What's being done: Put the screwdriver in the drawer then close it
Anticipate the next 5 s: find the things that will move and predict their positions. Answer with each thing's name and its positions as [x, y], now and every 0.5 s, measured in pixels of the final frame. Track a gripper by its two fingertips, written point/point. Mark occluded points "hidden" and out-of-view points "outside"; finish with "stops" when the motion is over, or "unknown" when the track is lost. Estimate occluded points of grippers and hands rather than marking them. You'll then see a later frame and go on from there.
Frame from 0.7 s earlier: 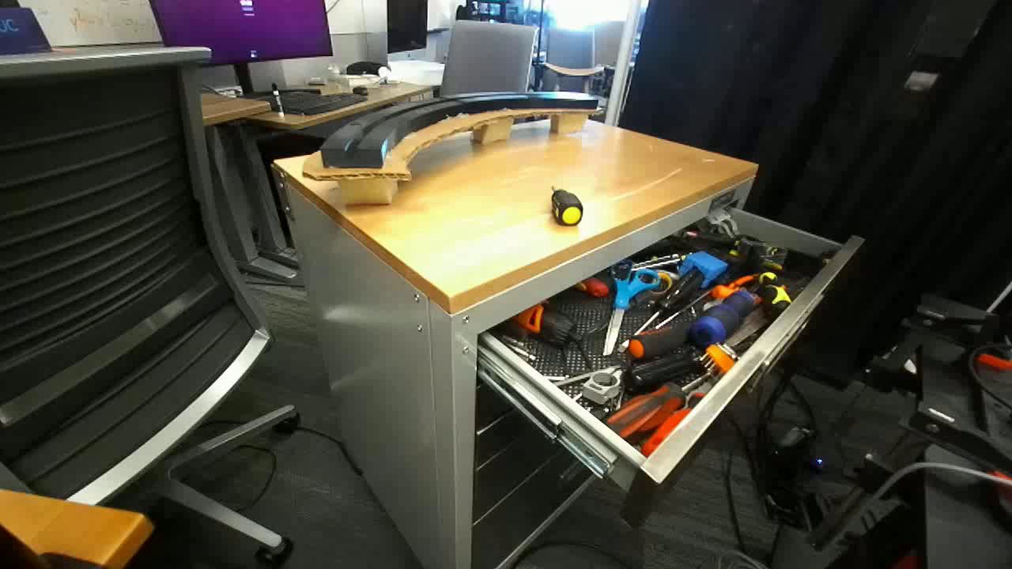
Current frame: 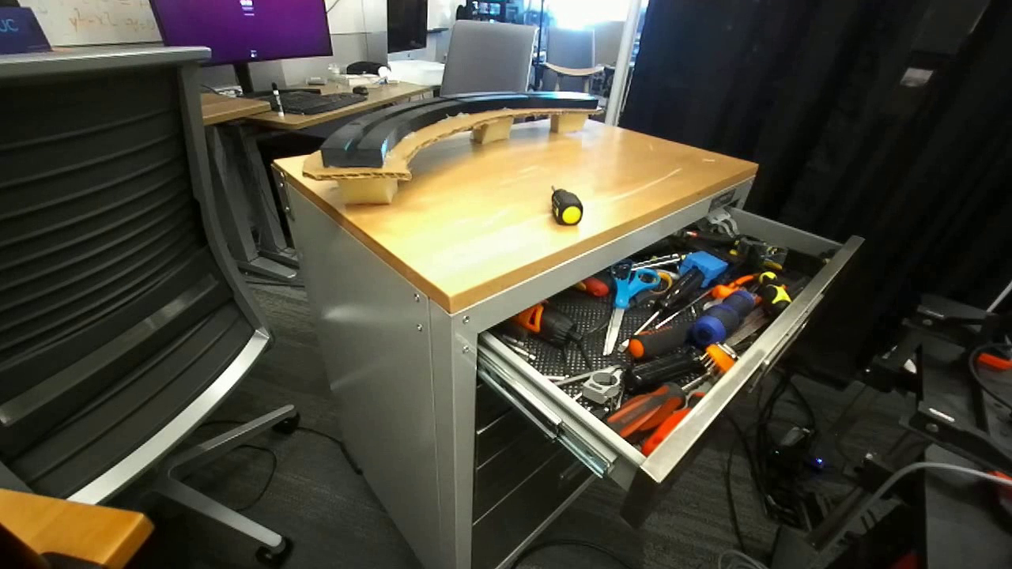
black and yellow screwdriver: [564, 205] [564, 205] [564, 205] [564, 205] [564, 205] [590, 225] [632, 258] [664, 286] [655, 292] [645, 299] [639, 303]
gripper: [896, 102]/[892, 115] [809, 150]/[784, 162] [685, 190]/[651, 208] [592, 203]/[549, 218] [568, 200]/[530, 213] [561, 207]/[544, 213] [598, 228]/[587, 238] [660, 298]/[661, 311] [686, 295]/[696, 308] [647, 274]/[667, 302] [693, 259]/[699, 302]

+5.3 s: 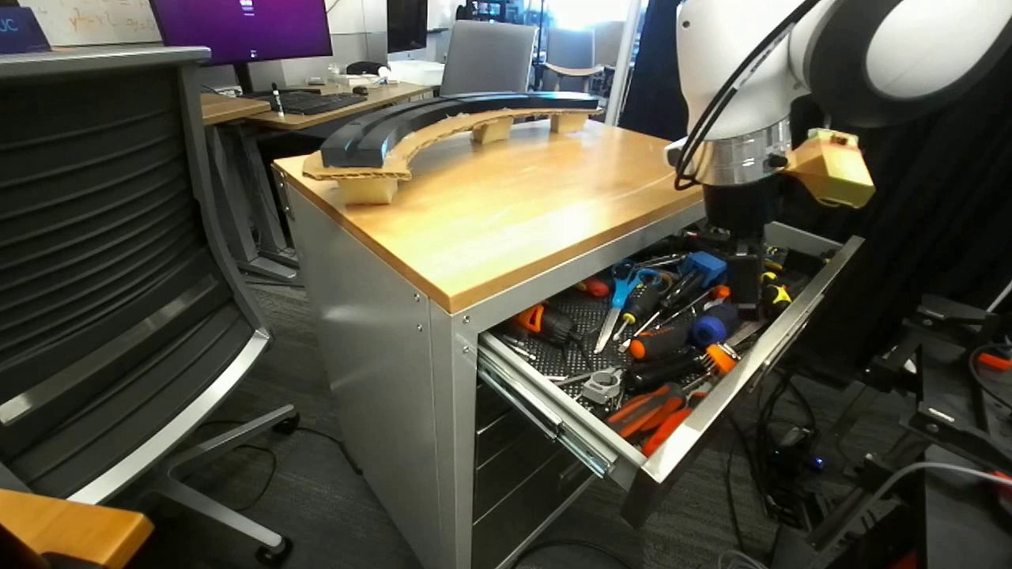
black and yellow screwdriver: [639, 303] [658, 316] [661, 319] [661, 319] [622, 296] hidden hidden hidden hidden hidden hidden
metal tool drawer with black front: [674, 335] [691, 348] [694, 351] [694, 351] [649, 333] [634, 318] [625, 303] [616, 289] stops
gripper: [756, 278]/[753, 321] [831, 306]/[814, 327] [887, 326]/[885, 328] [860, 358]/[855, 361] [794, 330]/[791, 334] [713, 308]/[710, 311] [659, 290]/[656, 293] [639, 280]/[636, 283] [655, 258]/[635, 274] [711, 214]/[678, 243] [742, 157]/[715, 177]

